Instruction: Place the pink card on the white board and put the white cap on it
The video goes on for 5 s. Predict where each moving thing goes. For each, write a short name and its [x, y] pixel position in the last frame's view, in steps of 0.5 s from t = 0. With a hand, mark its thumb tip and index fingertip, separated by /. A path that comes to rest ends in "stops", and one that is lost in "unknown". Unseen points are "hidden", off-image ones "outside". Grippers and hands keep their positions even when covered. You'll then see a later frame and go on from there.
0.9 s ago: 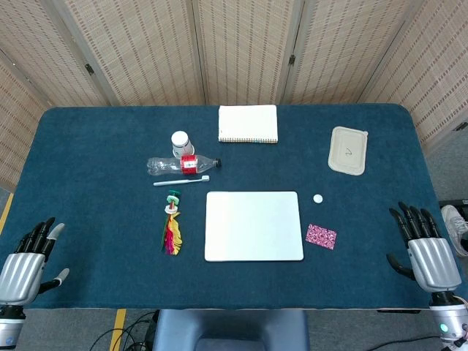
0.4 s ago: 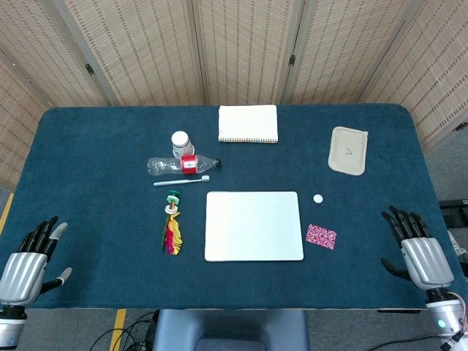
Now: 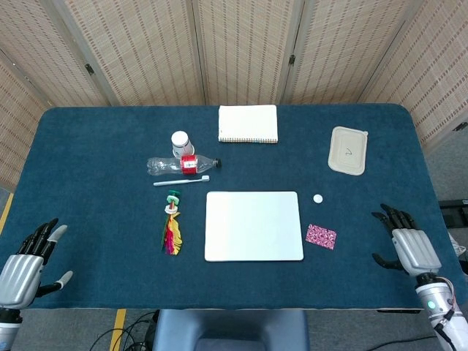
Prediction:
pink patterned card: [321, 236] [321, 236] [321, 236] [321, 236] [321, 236] [321, 236] [320, 237] [317, 230] [294, 220] [277, 220] [275, 222]
left robot hand: [71, 273]/[66, 227] [72, 274]/[67, 227] [68, 273]/[61, 224] [67, 274]/[60, 224] [64, 273]/[57, 224] [63, 273]/[56, 223] [62, 272]/[55, 223] [63, 272]/[56, 223] [61, 272]/[53, 222] stops
right robot hand: [374, 254]/[372, 214] [360, 252]/[360, 219] [340, 247]/[339, 216] [329, 250]/[330, 220] [322, 249]/[322, 221] [320, 249]/[321, 224] [319, 248]/[320, 225] [317, 242]/[317, 219] [295, 231]/[293, 208] [280, 230]/[275, 198] [302, 224]/[297, 188]

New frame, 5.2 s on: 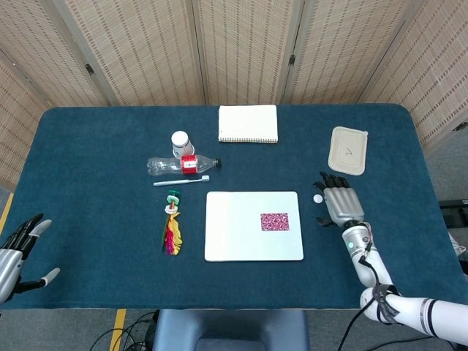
small white cap: [318, 198] [318, 198] [318, 198] [318, 198] [318, 198] [318, 198] [312, 199] [298, 206] [281, 217] [276, 220] [276, 220]
left robot hand: [58, 270]/[50, 222] [68, 269]/[62, 222] [66, 267]/[60, 220] [66, 267]/[59, 219] [65, 267]/[58, 219] [64, 266]/[57, 218] [64, 266]/[57, 218] [63, 265]/[55, 218] [60, 264]/[51, 216] [60, 264]/[51, 216] [63, 265]/[56, 218]
right robot hand: [317, 219]/[314, 185] [339, 213]/[337, 188] [327, 204]/[326, 184] [322, 205]/[320, 189] [318, 206]/[317, 192] [317, 205]/[316, 193] [312, 207]/[311, 193] [298, 214]/[296, 199] [281, 224]/[277, 209] [282, 226]/[273, 200] [306, 223]/[298, 186]

